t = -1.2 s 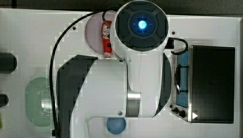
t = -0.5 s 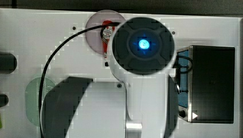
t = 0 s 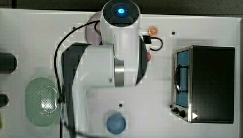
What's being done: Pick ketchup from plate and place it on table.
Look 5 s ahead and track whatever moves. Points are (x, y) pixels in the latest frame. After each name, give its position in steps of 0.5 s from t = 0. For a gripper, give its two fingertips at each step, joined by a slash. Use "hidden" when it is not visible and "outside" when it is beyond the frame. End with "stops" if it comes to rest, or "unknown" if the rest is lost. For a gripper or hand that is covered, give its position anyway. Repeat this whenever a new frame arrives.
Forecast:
red ketchup bottle: hidden hidden hidden hidden hidden hidden hidden hidden hidden (133, 60) (130, 73)
gripper: (126, 68)/(109, 55) (120, 60)/(103, 53) (117, 51)/(100, 47) (116, 44)/(101, 43) (117, 42)/(102, 41) (114, 41)/(103, 40) (114, 36)/(103, 36) (119, 32)/(106, 29) (139, 44)/(125, 40) (138, 75)/(126, 71) (133, 90)/(122, 86)

